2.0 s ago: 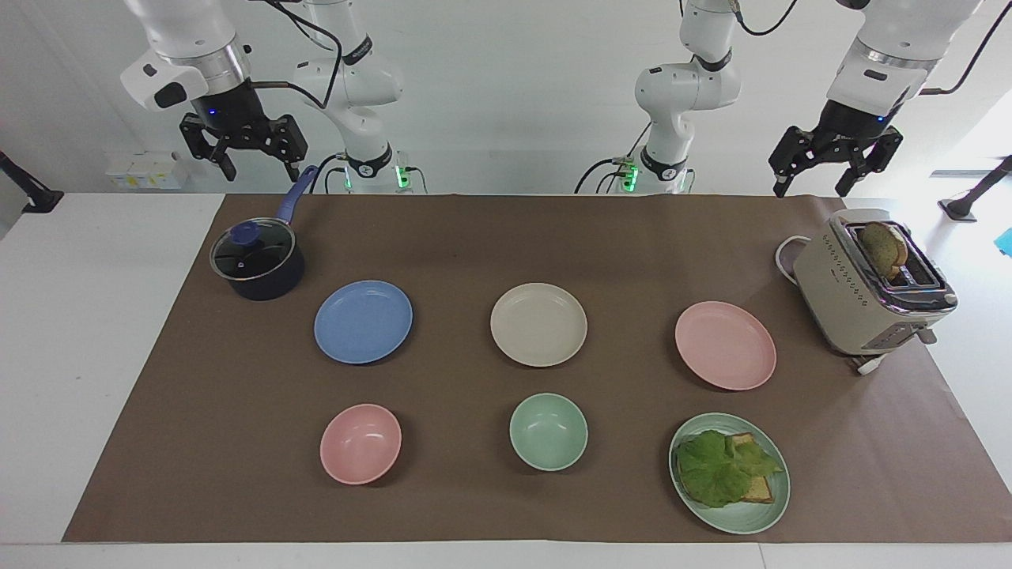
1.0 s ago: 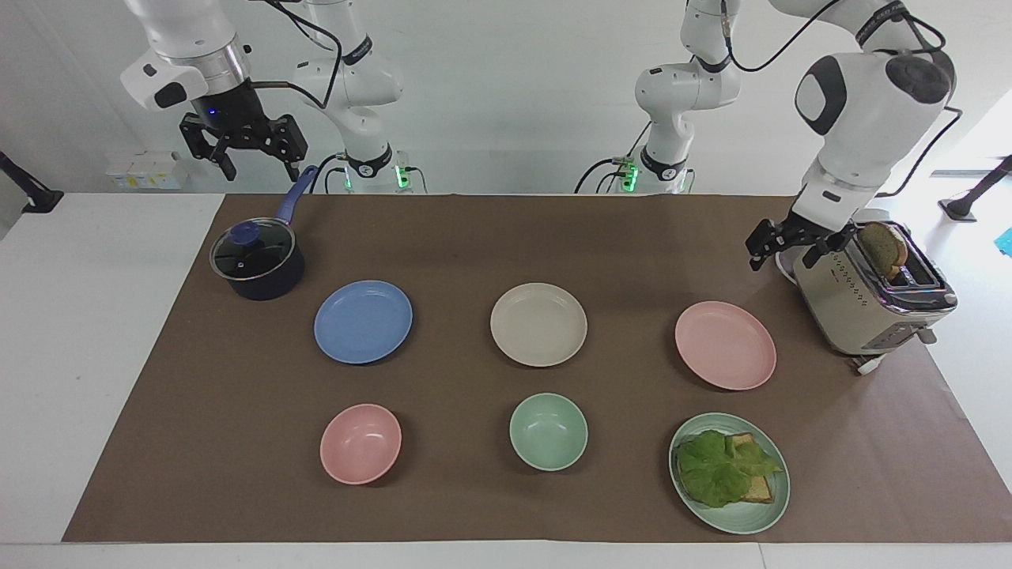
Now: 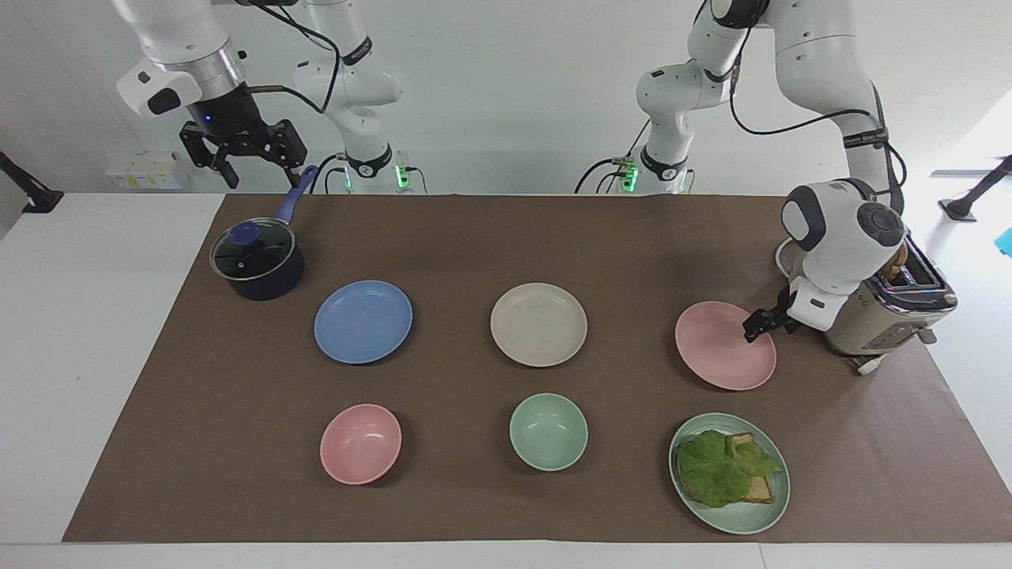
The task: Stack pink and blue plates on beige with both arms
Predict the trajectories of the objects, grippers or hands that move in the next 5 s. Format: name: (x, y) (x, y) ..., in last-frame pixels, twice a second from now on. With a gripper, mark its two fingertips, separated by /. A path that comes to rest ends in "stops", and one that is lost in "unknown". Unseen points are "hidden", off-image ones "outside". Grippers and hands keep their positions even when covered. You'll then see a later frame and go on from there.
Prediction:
pink plate: (726, 345) (723, 343) (716, 328) (685, 291) (583, 296) (527, 313) (538, 324) stops
robot's left gripper: (751, 339)/(788, 331) (761, 338)/(769, 336) (761, 316)/(762, 315) (738, 281)/(740, 281) (626, 282)/(627, 282) (574, 314)/(575, 314) (589, 323)/(591, 323) (586, 320)/(595, 318) (587, 316)/(625, 310) (704, 274)/(749, 271) (806, 224)/(860, 223)
robot's right gripper: (237, 184)/(294, 184) (237, 185)/(294, 184) (237, 185)/(294, 184) (238, 185)/(295, 185) (238, 185)/(295, 185) (239, 186)/(296, 186) (257, 232)/(311, 232) (279, 277)/(328, 272) (285, 311)/(330, 304) (293, 317)/(335, 310) (310, 320)/(332, 316)

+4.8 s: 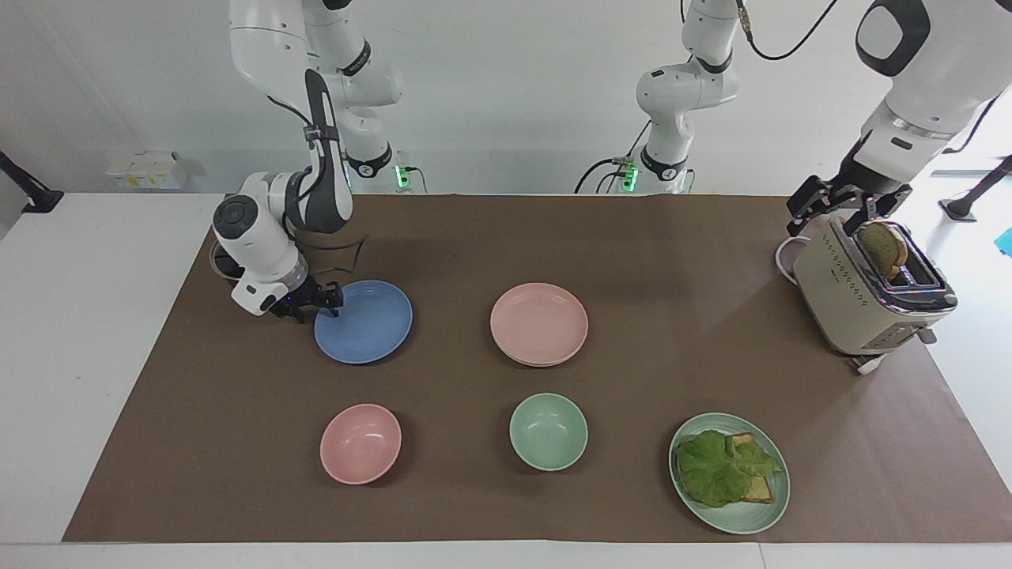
blue plate: (364, 321) (363, 316) (362, 309) (405, 298) (485, 306) (530, 312) (543, 314) (543, 318) stops
robot's right gripper: (302, 319)/(335, 313) (317, 318)/(323, 317) (313, 309)/(316, 309) (348, 292)/(351, 291) (444, 300)/(447, 300) (485, 303)/(488, 303) (499, 308)/(502, 308) (495, 312)/(498, 312) (479, 315)/(506, 314) (401, 320)/(448, 320) (338, 281)/(389, 286)

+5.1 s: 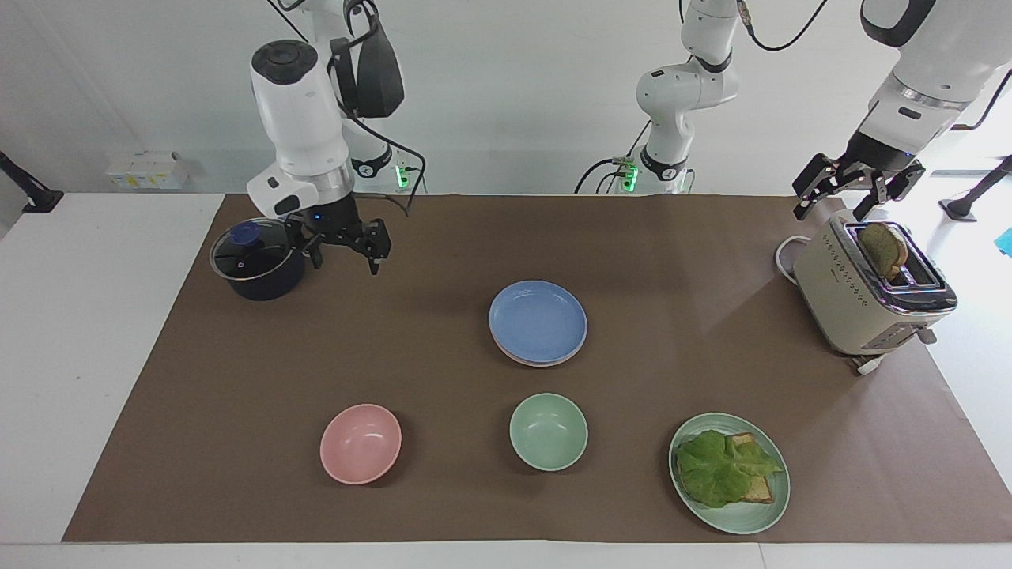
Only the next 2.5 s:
robot's right gripper: (320, 265)/(372, 271) (276, 214)/(332, 220) (239, 180)/(296, 184) (241, 186)/(299, 188) (231, 185)/(290, 187) (232, 182)/(290, 184)

